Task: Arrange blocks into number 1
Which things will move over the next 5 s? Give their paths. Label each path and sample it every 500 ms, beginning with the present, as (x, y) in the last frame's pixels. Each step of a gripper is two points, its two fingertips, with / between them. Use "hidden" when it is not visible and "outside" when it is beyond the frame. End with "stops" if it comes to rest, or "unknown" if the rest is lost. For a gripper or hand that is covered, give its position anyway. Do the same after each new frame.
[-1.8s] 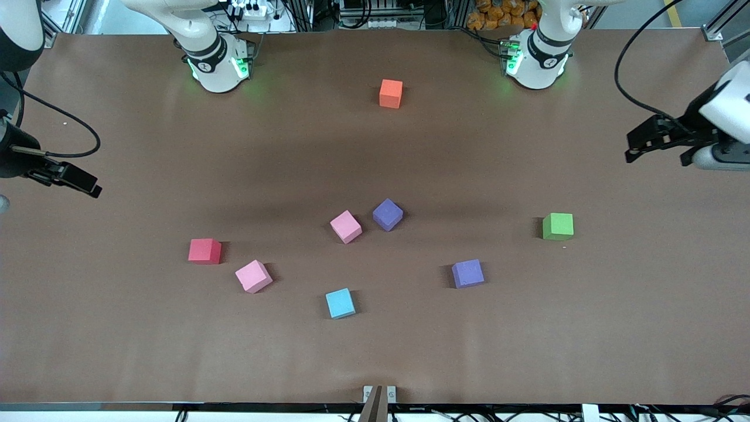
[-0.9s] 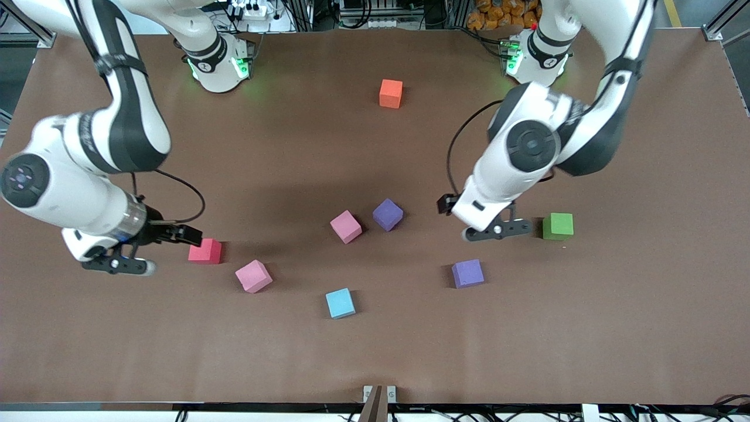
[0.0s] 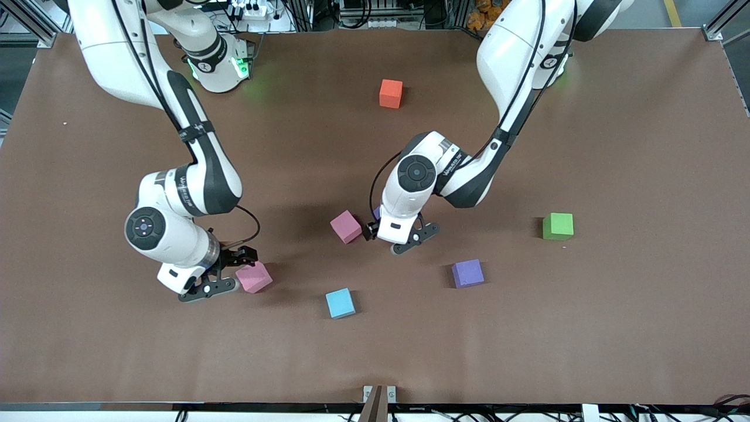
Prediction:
purple block: (388, 215) (388, 215) (388, 213) (389, 190) (389, 170) hidden hidden hidden hidden hidden hidden
pink block: (253, 277) (253, 277) (253, 277) (252, 277) (251, 273) (241, 249) (257, 211) (271, 183) (281, 172) (289, 166) (294, 163)
robot's left gripper: (373, 237)/(400, 222) (376, 231)/(401, 215) (378, 226)/(402, 210) (374, 213)/(391, 204) (375, 163)/(394, 159) (379, 137)/(397, 136) (377, 129)/(395, 130) (379, 124)/(396, 126) (378, 119)/(395, 122) (379, 114)/(396, 117) (379, 114)/(397, 116)
robot's right gripper: (218, 272)/(251, 264) (229, 280)/(260, 270) (238, 280)/(269, 270) (240, 283)/(269, 272) (240, 281)/(261, 275) (230, 253)/(252, 252) (246, 208)/(266, 211) (263, 177)/(283, 181) (274, 165)/(294, 169) (279, 162)/(300, 165) (282, 160)/(302, 163)

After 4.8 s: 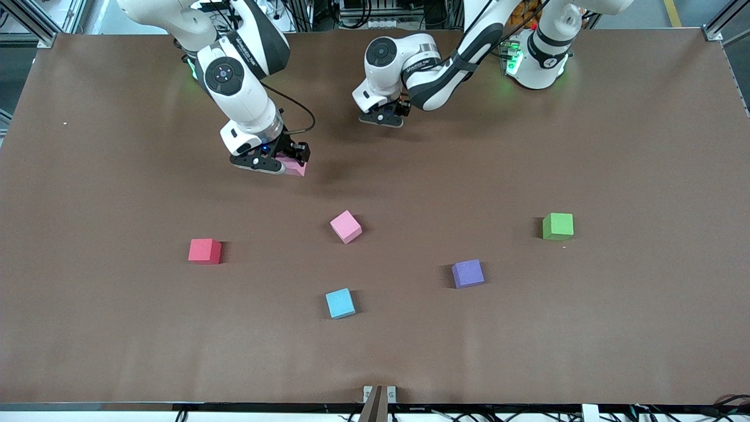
pink block: (293, 164) (297, 161) (301, 158) (309, 154) (349, 139) (379, 150) (387, 140) (388, 130) (389, 125) stops
robot's left gripper: (379, 114)/(397, 116) (378, 113)/(399, 115) (369, 117)/(397, 118) (378, 140)/(409, 136) (437, 193)/(469, 183) (498, 240)/(532, 232) (479, 259)/(512, 250) (462, 263)/(494, 255) (463, 267)/(495, 260) (462, 274)/(493, 267) (459, 275)/(490, 268)
robot's right gripper: (281, 160)/(302, 164) (283, 159)/(303, 163) (285, 158)/(305, 161) (295, 152)/(316, 153) (336, 137)/(357, 138) (368, 151)/(387, 154) (379, 138)/(398, 139) (377, 131)/(396, 131) (380, 123)/(399, 123) (376, 123)/(399, 123) (371, 129)/(399, 131)

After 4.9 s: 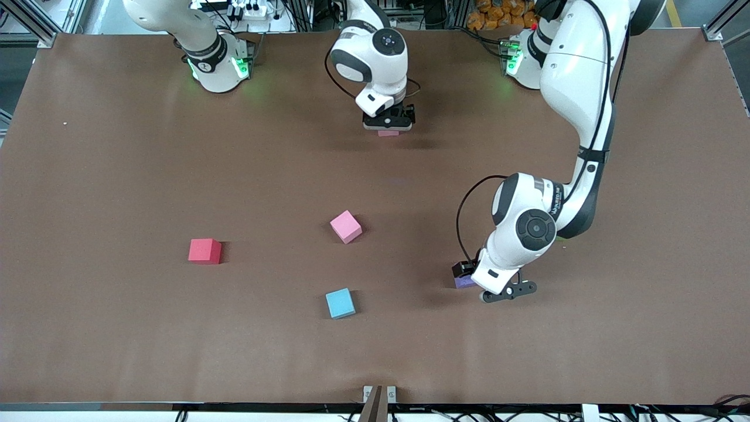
purple block: (468, 273) (468, 273) (468, 273) (462, 262) (449, 243) hidden (392, 163) (388, 149) (387, 145) hidden hidden
robot's left gripper: (460, 275)/(491, 268) (456, 274)/(487, 268) (455, 274)/(486, 269) (457, 273)/(477, 270) (434, 229)/(454, 228) (397, 177)/(415, 176) (382, 157)/(399, 156) (378, 145)/(395, 144) (379, 142)/(396, 142) (378, 140)/(397, 140) (370, 144)/(399, 144)
robot's right gripper: (374, 128)/(403, 128) (321, 153)/(350, 161) (267, 195)/(299, 197) (277, 220)/(310, 214) (251, 243)/(284, 237) (256, 243)/(289, 237) (265, 239)/(297, 232) (274, 235)/(306, 228) stops

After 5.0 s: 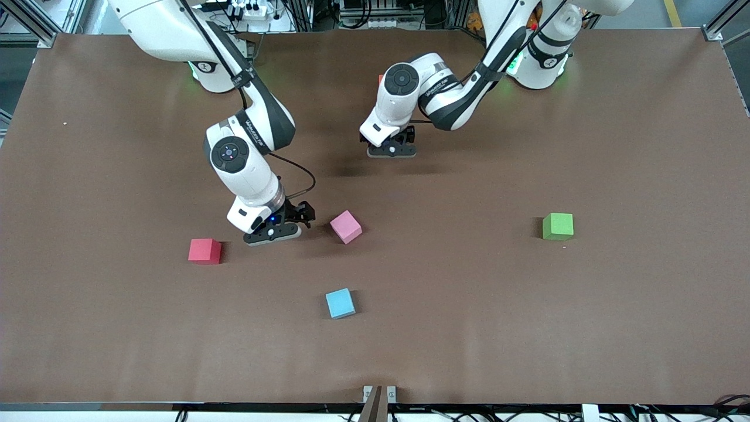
pink block: (346, 226) (346, 226) (346, 226) (346, 226) (346, 227) (350, 223) (364, 200) (376, 174) (385, 167) stops
robot's left gripper: (369, 145)/(398, 144) (386, 160)/(419, 155) (461, 206)/(494, 194) (542, 234)/(580, 225) (603, 216)/(648, 205) (632, 194)/(679, 181) (637, 186)/(684, 172) (646, 185)/(693, 170) (640, 182)/(687, 167) (641, 174)/(691, 164) (630, 164)/(681, 161)
robot's right gripper: (275, 233)/(307, 226) (291, 229)/(322, 220) (328, 226)/(358, 214) (335, 231)/(362, 216) (337, 232)/(361, 219) (339, 231)/(357, 225) (354, 199)/(373, 198) (366, 175)/(384, 175) (376, 168)/(394, 167) (376, 165)/(398, 165) (347, 178)/(378, 181)

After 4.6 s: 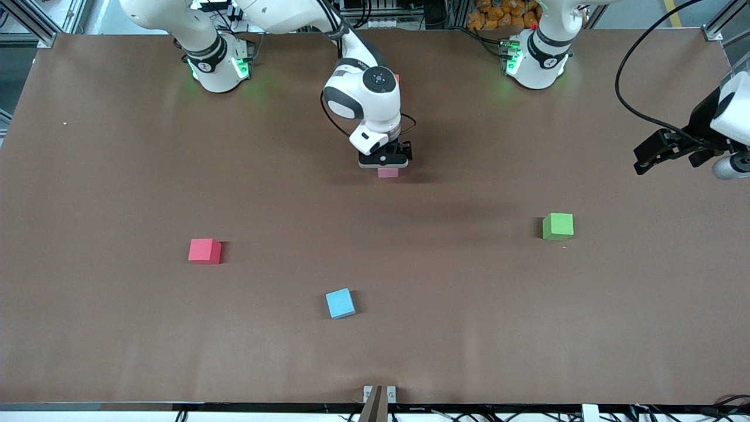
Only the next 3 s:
robot's left gripper: (639, 171)/(689, 163) (628, 162)/(679, 160) (639, 154)/(690, 152) stops
robot's right gripper: (373, 166)/(400, 166) (328, 184)/(359, 190) (226, 192)/(262, 204) (133, 186)/(172, 199) (70, 175)/(114, 187) (76, 177)/(120, 188) (78, 178)/(121, 189)

